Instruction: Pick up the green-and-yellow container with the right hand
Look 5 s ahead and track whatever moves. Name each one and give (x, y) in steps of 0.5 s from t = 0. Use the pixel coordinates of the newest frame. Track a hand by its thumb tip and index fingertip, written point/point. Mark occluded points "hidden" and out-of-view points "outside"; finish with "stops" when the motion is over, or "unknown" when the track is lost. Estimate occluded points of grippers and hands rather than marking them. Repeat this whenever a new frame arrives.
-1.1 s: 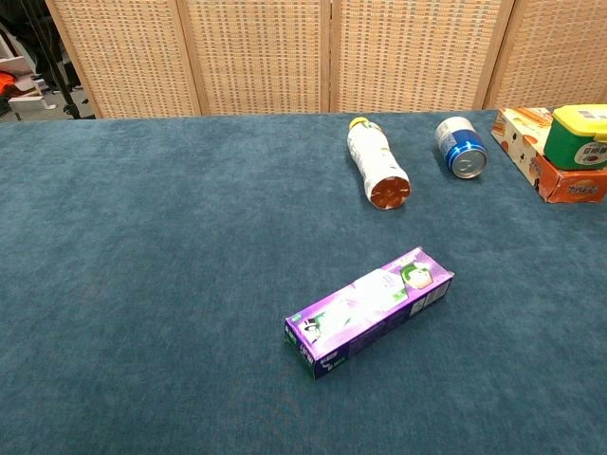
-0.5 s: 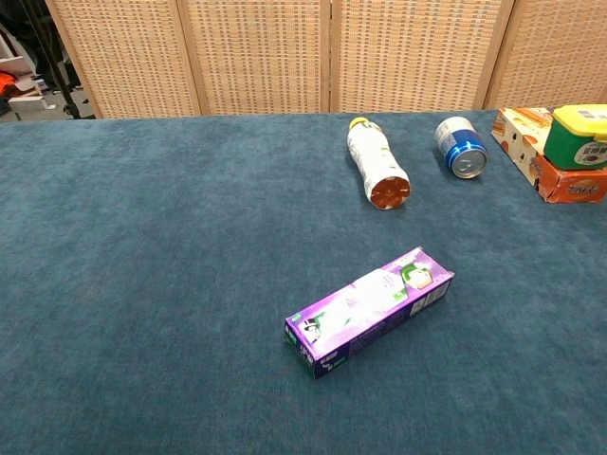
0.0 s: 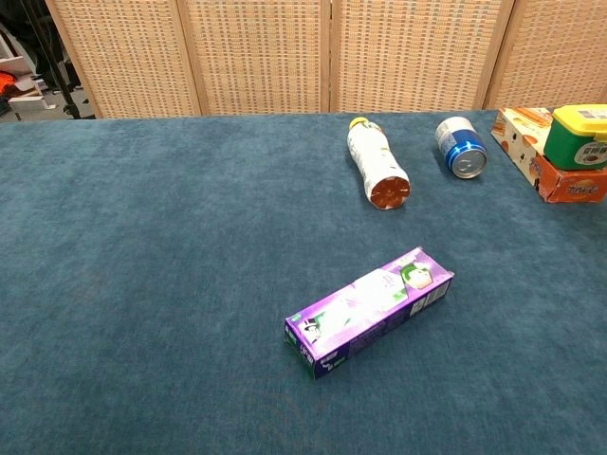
green container with yellow lid: (582, 137) (582, 137) (581, 135) (572, 119) (587, 172) (600, 236) (591, 256) (590, 255) (588, 253) (561, 229) (552, 232)
right robot hand: outside (604, 126)/(558, 63) (581, 156)/(541, 94) (564, 142)/(549, 92) (587, 194)/(564, 146) (605, 253)/(569, 209) (605, 263)/(543, 207) (603, 254)/(532, 188) (590, 273)/(549, 225) (568, 245)/(546, 201) (559, 236)/(549, 196)

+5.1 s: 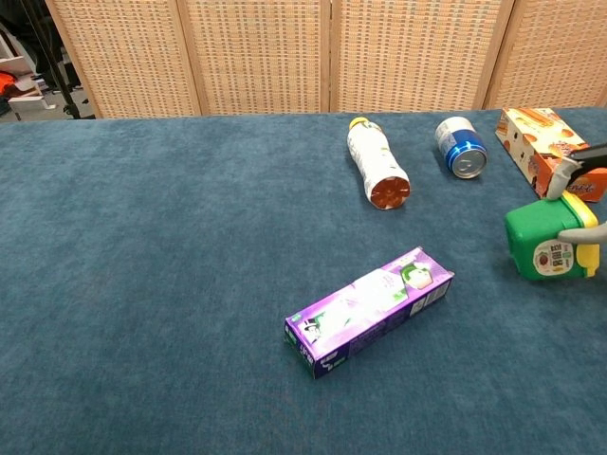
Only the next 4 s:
green container with yellow lid: (552, 236) (568, 253) (566, 251) (566, 251) (567, 250) (568, 249) (564, 244) (546, 225) (532, 228)
right robot hand: (559, 236)/(551, 198) (605, 225)/(568, 160) (593, 217)/(545, 137) (547, 245)/(484, 169) (548, 256)/(491, 193) (558, 265)/(508, 210) (553, 259)/(522, 217) (535, 233)/(514, 189) (525, 229)/(512, 185)

